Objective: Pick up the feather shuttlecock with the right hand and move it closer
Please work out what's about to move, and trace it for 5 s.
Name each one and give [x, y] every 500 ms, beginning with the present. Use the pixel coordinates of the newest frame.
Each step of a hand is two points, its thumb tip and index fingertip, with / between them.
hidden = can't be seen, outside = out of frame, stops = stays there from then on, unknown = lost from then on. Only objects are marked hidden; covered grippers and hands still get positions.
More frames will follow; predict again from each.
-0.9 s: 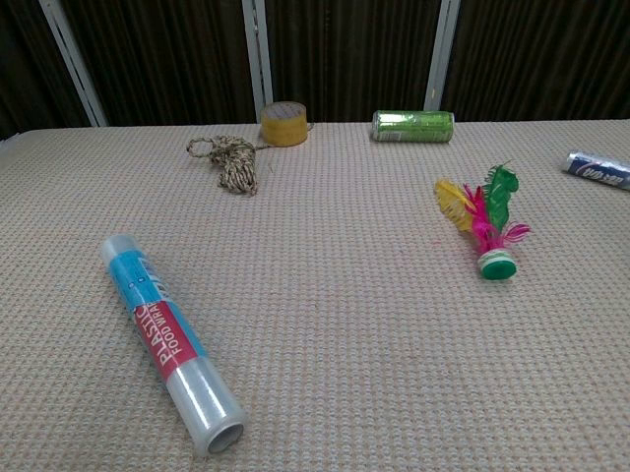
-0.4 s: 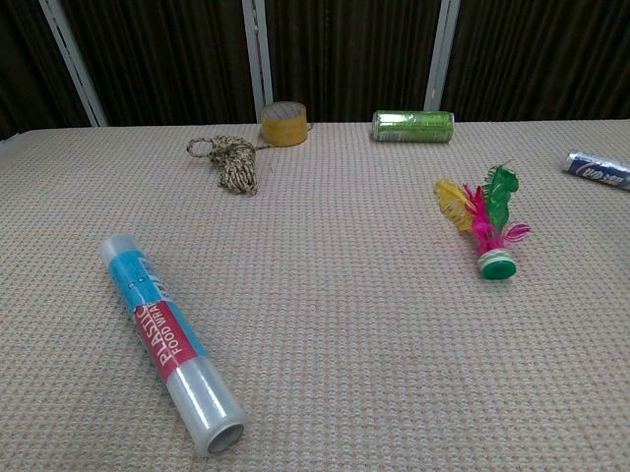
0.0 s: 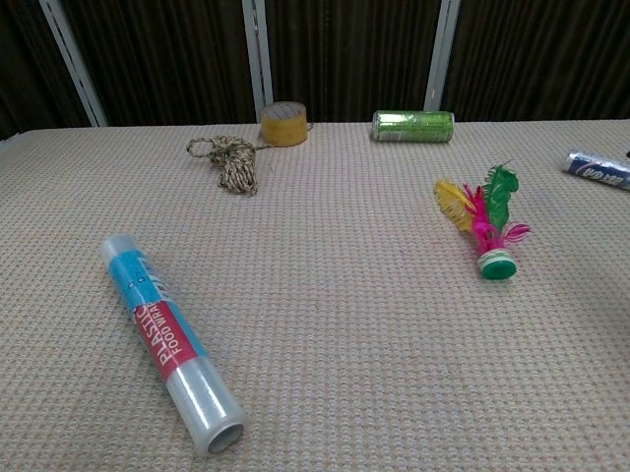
colorful feather shuttlecock: [487, 223] [487, 223] [487, 223] [487, 224] [498, 216] [527, 189] [582, 189] [624, 246] [615, 283] [606, 340] [601, 342]
right robot hand: outside [549, 242]/[497, 205] [544, 234]/[494, 203] [522, 231]/[475, 204] [512, 222]/[482, 203] [536, 194]/[515, 180] [598, 180]/[583, 165] [628, 218]/[627, 202] [628, 265]/[611, 246] [628, 336]/[548, 265] [628, 344]/[520, 259]

